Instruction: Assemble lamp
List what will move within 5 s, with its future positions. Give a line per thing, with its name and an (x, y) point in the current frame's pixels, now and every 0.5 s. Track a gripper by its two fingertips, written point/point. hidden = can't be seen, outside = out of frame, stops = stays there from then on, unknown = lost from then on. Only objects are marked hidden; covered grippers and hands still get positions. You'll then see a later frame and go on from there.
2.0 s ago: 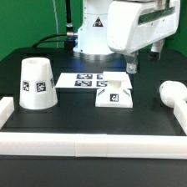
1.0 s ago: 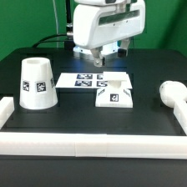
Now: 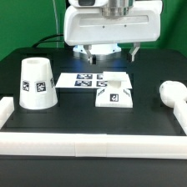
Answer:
white lamp base: (114, 92) (114, 92) (114, 92) (114, 92) (115, 92) (117, 92) (138, 106) (154, 117) (163, 124) (165, 125) (165, 125)
gripper: (95, 64)/(126, 61) (99, 67)/(131, 67) (101, 76)/(132, 76) (101, 81)/(131, 80) (104, 81)/(127, 81) (105, 82)/(128, 81) (125, 95)/(151, 93) (141, 108)/(169, 106) (150, 115)/(180, 112) (152, 116)/(183, 113) (142, 111)/(180, 107)

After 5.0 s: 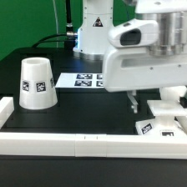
white lamp bulb: (173, 93) (173, 93) (173, 93) (173, 93) (173, 93) (173, 93) (173, 93) hidden hidden hidden (173, 70)
gripper: (142, 111)/(180, 107) (145, 84)/(180, 80) (158, 78)/outside (160, 79)/outside (159, 80)/outside (157, 85)/outside (158, 91)/outside (159, 100)/outside (161, 101)/(185, 98) (161, 98)/(185, 95) (159, 68)/(185, 63)

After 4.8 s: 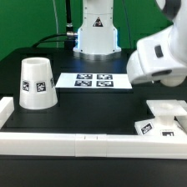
white lamp bulb: (171, 72) (175, 67) (174, 56) (172, 47) (171, 49) (170, 50) (170, 52) (174, 60) (173, 68) (170, 76) (169, 81)
gripper: (159, 80)/(185, 75) (160, 73)/outside (159, 62)/outside (160, 52)/outside (156, 40)/outside (152, 43)/(185, 40) (155, 43)/outside (165, 52)/outside (160, 62)/outside (158, 71)/outside (157, 74)/outside

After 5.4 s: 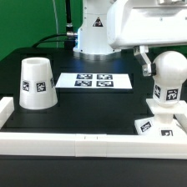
gripper: (155, 74)/outside (157, 51)/outside (155, 57)/outside (152, 66)/outside (151, 76)/(185, 68) (156, 76)/(184, 70) (151, 75)/(185, 71) (151, 73)/(185, 75) (158, 73)/(185, 78) (155, 72)/outside (151, 73)/outside

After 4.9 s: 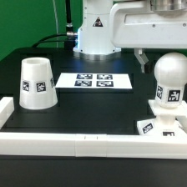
gripper: (152, 73)/outside (151, 75)/outside (160, 76)/outside (166, 78)/(185, 69) (175, 80)/(176, 68) (182, 81)/(168, 69) (179, 80)/(168, 70) (176, 79)/(171, 70) (166, 79)/(180, 71) (162, 78)/(185, 73) (155, 77)/outside

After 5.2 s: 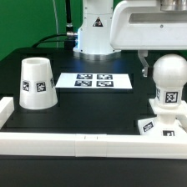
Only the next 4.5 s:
gripper: (153, 76)/outside (154, 75)/outside (157, 74)/(185, 80) (157, 73)/(185, 81) (150, 76)/outside (149, 78)/outside (154, 80)/outside (156, 82)/(181, 72) (167, 82)/(178, 72) (176, 86)/(167, 74)

